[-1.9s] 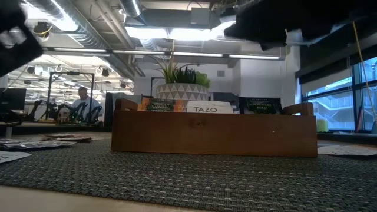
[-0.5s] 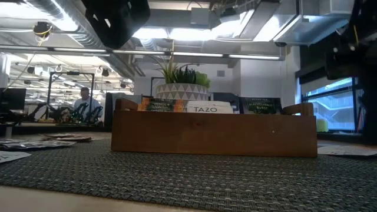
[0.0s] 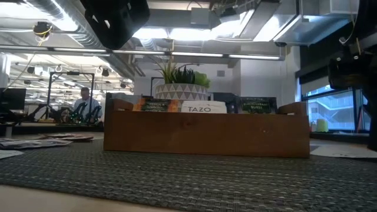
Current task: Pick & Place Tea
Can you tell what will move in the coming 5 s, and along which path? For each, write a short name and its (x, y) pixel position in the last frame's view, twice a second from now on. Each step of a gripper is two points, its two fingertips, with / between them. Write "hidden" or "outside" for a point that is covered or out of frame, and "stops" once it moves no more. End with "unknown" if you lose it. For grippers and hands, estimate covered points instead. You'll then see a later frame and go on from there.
robot's right gripper: (373, 142)/(373, 146) (367, 139)/(364, 142) (366, 151)/(365, 151) (361, 133)/(361, 133) (312, 6)/(312, 6) outside outside outside outside outside outside

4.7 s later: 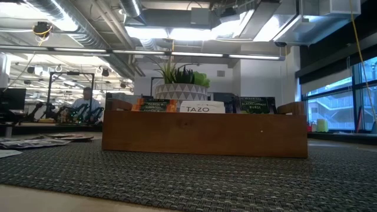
white and orange Tazo tea packet: hidden hidden (212, 12) (224, 6) (229, 3) (211, 5) (206, 34) (205, 70) (204, 105) (204, 114) (205, 115)
robot's left gripper: outside outside (193, 0)/(193, 0) outside outside outside outside outside outside outside outside
robot's right gripper: outside outside outside outside outside outside (204, 37)/(205, 37) (208, 67)/(208, 68) (216, 85)/(216, 85) (211, 90)/(212, 90) (219, 50)/(224, 52)

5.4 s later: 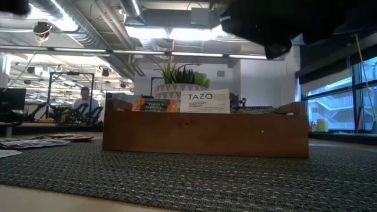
white and orange Tazo tea packet: (3, 154) (2, 149) (9, 163) (11, 167) (15, 168) (19, 170) (25, 165) (31, 159) (36, 155) (35, 148) (29, 138)
robot's left gripper: outside outside outside outside outside outside outside outside (9, 171)/outside outside outside
robot's right gripper: (228, 2)/(222, 18) outside outside (7, 78)/(45, 97) (36, 143)/(64, 143) (36, 153)/(69, 161) (47, 144)/(77, 155) (37, 145)/(70, 162) (43, 153)/(78, 171) (32, 141)/(64, 160) (54, 147)/(56, 148)

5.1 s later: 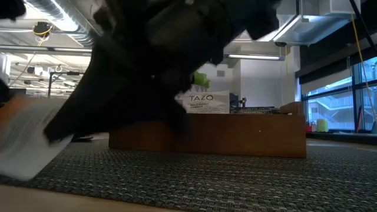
white and orange Tazo tea packet: (28, 137) (114, 69) (164, 35) (163, 53) (166, 55) (168, 56) (152, 43) (138, 39) (131, 28) hidden hidden
robot's left gripper: outside outside outside (130, 19)/outside outside (140, 24)/(130, 2) (143, 29)/(131, 5) (132, 18)/(131, 16) outside outside outside
robot's right gripper: (56, 132)/(57, 133) (186, 63)/(186, 64) (212, 26)/(212, 27) (197, 46)/(196, 47) (206, 46)/(205, 47) (202, 43)/(202, 44) (193, 34)/(193, 35) (184, 34)/(184, 35) (248, 9)/(235, 23) outside outside

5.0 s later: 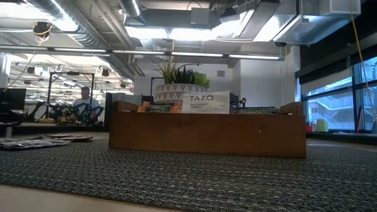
white and orange Tazo tea packet: hidden hidden hidden hidden (204, 87) (209, 102) (210, 109) (210, 112) (210, 115) (212, 118) (212, 119)
wooden tea box: (207, 132) (207, 132) (207, 132) (207, 132) (207, 132) (208, 132) (211, 132) (213, 132) (216, 132) stops
robot's left gripper: outside outside outside outside outside outside outside outside outside outside (57, 50)/(32, 15)
robot's right gripper: outside outside outside outside (221, 44)/(221, 44) (225, 78)/(225, 78) (230, 99)/(230, 99) (228, 106)/(228, 106) (225, 102)/(225, 102) (224, 93)/(224, 93) (219, 80)/(220, 81)

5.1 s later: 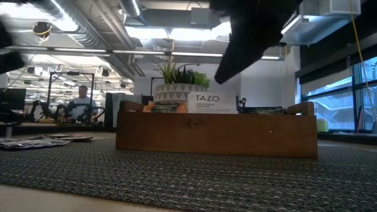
red foil tea packet: hidden hidden hidden hidden hidden (3, 163) (19, 166) (37, 168) (54, 171) (58, 171) (65, 168)
robot's left gripper: (2, 72)/outside outside outside outside outside outside outside outside (2, 187)/outside (21, 179)/outside (43, 170)/(10, 179)
robot's right gripper: (218, 76)/(219, 78) (175, 13)/(180, 28) (169, 2)/(174, 19) (143, 10)/(151, 27) (81, 16)/(97, 50) outside (60, 30)/(93, 71) (114, 95)/(139, 116) (125, 102)/(151, 123) (113, 129)/(144, 149) (102, 136)/(134, 155)

